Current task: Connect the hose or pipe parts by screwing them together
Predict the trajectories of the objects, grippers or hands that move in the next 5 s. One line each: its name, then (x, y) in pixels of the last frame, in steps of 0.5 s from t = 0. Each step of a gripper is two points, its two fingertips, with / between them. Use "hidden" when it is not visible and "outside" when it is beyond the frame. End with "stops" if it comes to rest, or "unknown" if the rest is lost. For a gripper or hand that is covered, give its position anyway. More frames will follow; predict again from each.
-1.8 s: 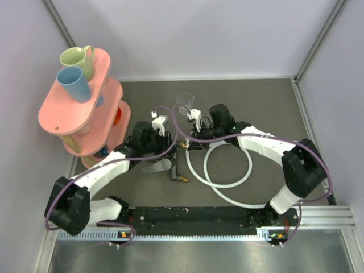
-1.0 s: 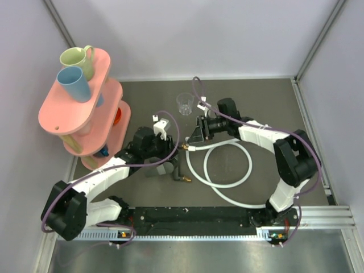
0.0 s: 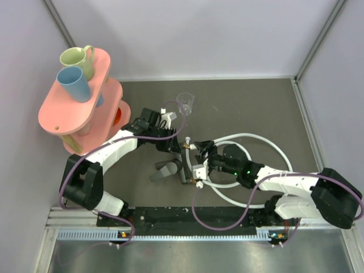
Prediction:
dark grey faucet with brass fittings: (172, 166) (172, 167) (170, 164) (166, 159) (165, 157) (168, 163) (170, 166) (171, 167) (171, 166) (169, 163) (167, 162)
robot's left gripper: (178, 152)/(182, 153) (178, 154)/(182, 155) (173, 149)/(178, 149) (170, 146)/(174, 147) (170, 143)/(174, 145) (173, 149)/(177, 151) (174, 153)/(178, 154) (175, 155)/(179, 155) (174, 155)/(178, 155) (172, 149)/(176, 150) (172, 148)/(176, 150)
robot's right gripper: (195, 155)/(194, 143) (192, 148)/(192, 145) (188, 145)/(188, 142) (184, 146)/(184, 145) (183, 144)/(184, 143) (193, 142)/(198, 130) (194, 159)/(193, 145) (189, 151)/(187, 144) (186, 149)/(186, 147) stops

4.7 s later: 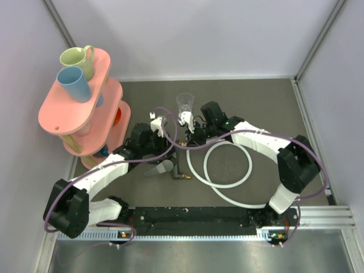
robot's left gripper: (172, 148)/(176, 150) (171, 147)/(176, 149) (171, 147)/(175, 149) (169, 150)/(173, 150) (172, 151)/(175, 151) (174, 150)/(174, 150) (169, 144)/(172, 144) (168, 145)/(175, 144) (170, 152)/(178, 150) stops
robot's right gripper: (185, 147)/(186, 145) (185, 147)/(186, 147) (189, 141)/(194, 134) (197, 167)/(197, 151) (190, 152)/(187, 142) (187, 146)/(185, 138) (190, 141)/(190, 135) (198, 131)/(203, 123) (201, 132)/(208, 125) (201, 139)/(207, 130) (194, 156)/(195, 144)

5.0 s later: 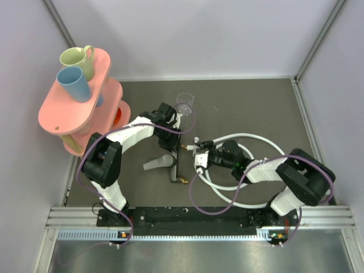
dark grey faucet with brass fittings: (168, 163) (168, 163) (167, 158) (169, 154) (170, 155) (171, 162) (173, 164) (173, 164) (167, 159) (162, 156) (162, 151)
robot's left gripper: (173, 151)/(178, 152) (175, 151)/(180, 152) (174, 145)/(179, 147) (177, 137)/(182, 139) (181, 143)/(185, 145) (177, 148)/(181, 148) (176, 151)/(180, 151) (175, 151)/(179, 151) (171, 145)/(176, 146) (168, 144)/(172, 145) (166, 140)/(170, 140)
robot's right gripper: (193, 156)/(194, 143) (190, 147)/(190, 145) (188, 143)/(189, 141) (191, 136)/(191, 136) (198, 124)/(200, 121) (194, 154)/(196, 139) (195, 148)/(193, 139) (190, 144)/(190, 142) (187, 144)/(187, 141) (184, 146)/(184, 143) (179, 149)/(182, 133)

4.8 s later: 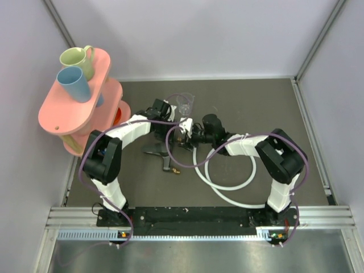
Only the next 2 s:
robot's left gripper: (167, 141)/(172, 142) (164, 138)/(168, 138) (163, 116)/(179, 117) (155, 135)/(168, 141) (148, 136)/(163, 142)
robot's right gripper: (178, 145)/(180, 133) (181, 153)/(188, 134) (204, 140)/(222, 132) (219, 145)/(238, 140) (220, 146)/(239, 142)

